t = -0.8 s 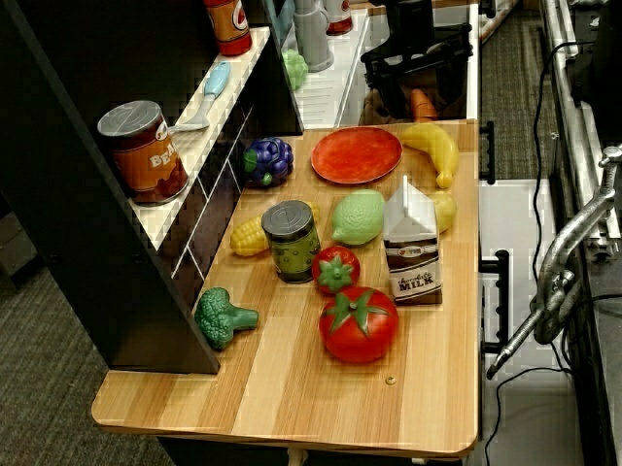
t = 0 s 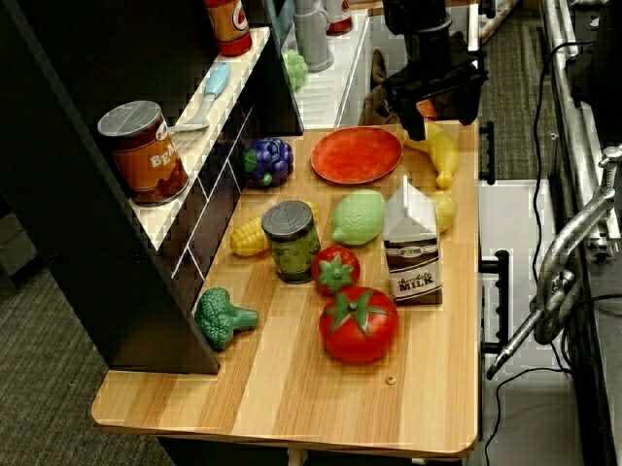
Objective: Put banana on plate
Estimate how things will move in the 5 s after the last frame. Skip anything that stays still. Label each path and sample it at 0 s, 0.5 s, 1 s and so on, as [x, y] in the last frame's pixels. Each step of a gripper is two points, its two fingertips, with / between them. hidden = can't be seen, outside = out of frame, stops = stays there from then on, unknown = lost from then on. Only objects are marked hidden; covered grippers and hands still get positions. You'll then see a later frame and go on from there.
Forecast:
yellow toy banana: [434, 149] [434, 149] [433, 150] [428, 154] [418, 142] [406, 125] [394, 108] [372, 114] [351, 120] [337, 128] [357, 140]
red plate: [357, 154] [357, 154] [352, 157] [341, 162] stops
black robot gripper: [418, 139]/[466, 123] [424, 157]/[471, 142] [429, 171]/[472, 156] [431, 178]/[467, 163] [421, 167]/[455, 153] [409, 151]/[442, 137] [397, 135]/[430, 121] [375, 141]/[408, 126] [353, 147]/[387, 130] [335, 153]/[371, 135] [333, 159]/[376, 138]

